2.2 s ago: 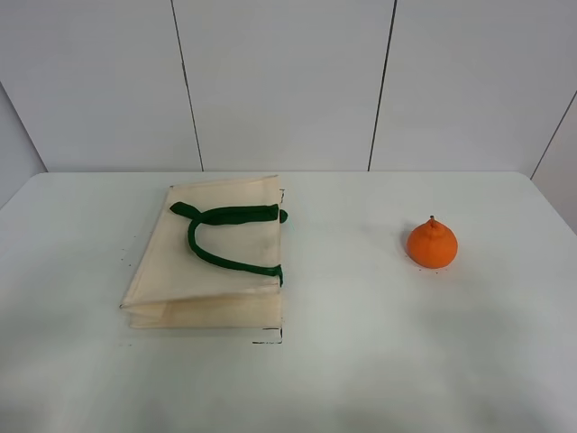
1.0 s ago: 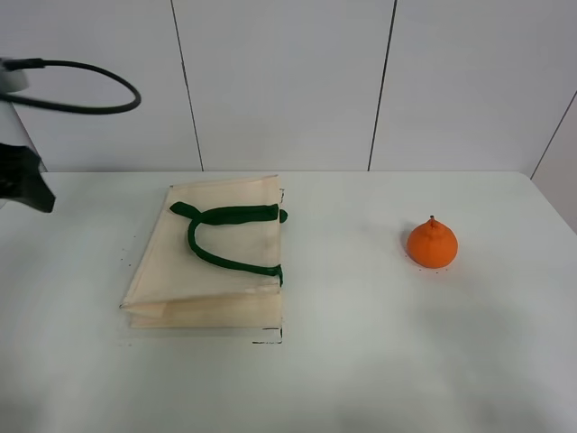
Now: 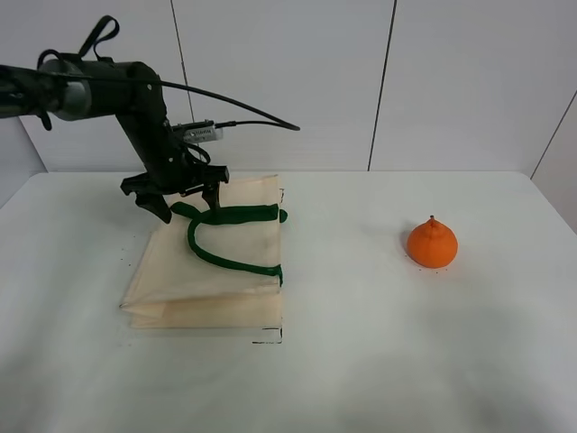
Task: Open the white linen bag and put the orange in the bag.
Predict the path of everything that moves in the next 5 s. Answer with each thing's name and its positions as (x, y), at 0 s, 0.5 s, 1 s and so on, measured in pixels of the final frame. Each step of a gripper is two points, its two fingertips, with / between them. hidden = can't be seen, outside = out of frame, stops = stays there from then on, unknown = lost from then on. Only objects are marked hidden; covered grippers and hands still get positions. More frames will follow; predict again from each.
white linen bag with green handles: (213, 256) (213, 256) (213, 256) (213, 256) (211, 250) (204, 231) (212, 222) stops
orange: (432, 244) (432, 244) (432, 244) (432, 244) (432, 244) (432, 244) (432, 244) (432, 244) (432, 244) (432, 244) (433, 212)
left gripper: (168, 223)/(215, 215) (173, 241)/(220, 236) (181, 243)/(209, 240) (191, 237)/(197, 237) (171, 134)/(178, 134) (150, 72)/(159, 72) (143, 58)/(153, 56) stops
right gripper: outside outside outside outside outside outside outside (451, 226)/(516, 223) (418, 229)/(473, 226) (410, 245)/(455, 241) (419, 214)/(448, 205)

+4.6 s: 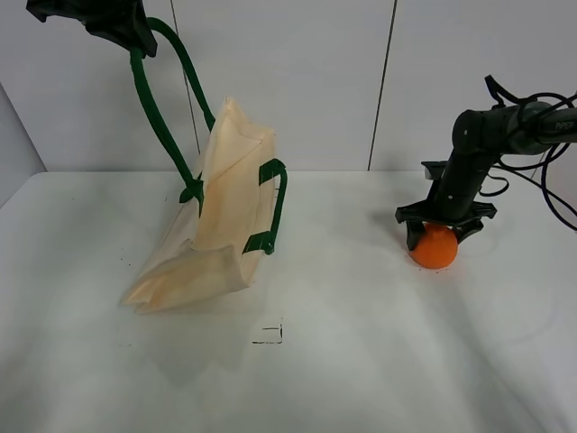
orange: (433, 244) (433, 199) (357, 117) (276, 163) (238, 190) (235, 201) (213, 232) (206, 242) stops
right gripper: (410, 250)/(452, 245) (422, 200)/(446, 190) (346, 119)/(372, 108) (266, 163)/(292, 156) (224, 186)/(257, 183) (211, 191)/(258, 193) (253, 196)/(305, 187) (334, 186)/(387, 179) (409, 174)/(464, 173) (435, 182)/(495, 180) (499, 262)/(559, 261)

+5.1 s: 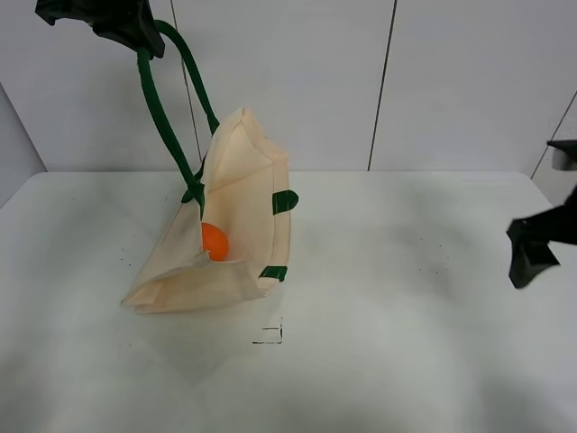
white linen bag with green handles: (220, 226) (220, 226) (220, 226) (220, 226) (221, 228) (223, 240) (223, 244) stops
left gripper: (151, 60)/(161, 58) (151, 60)/(161, 58) (151, 60)/(161, 58) (151, 60)/(161, 58) (157, 69)/(166, 67) (181, 124)/(194, 123) (178, 172)/(212, 172) (154, 183)/(194, 182) (104, 193)/(146, 189) (50, 221)/(102, 215) (4, 304)/(28, 298)
right gripper: (518, 288)/(575, 288) (568, 373)/(575, 374) outside outside outside outside outside outside outside outside outside

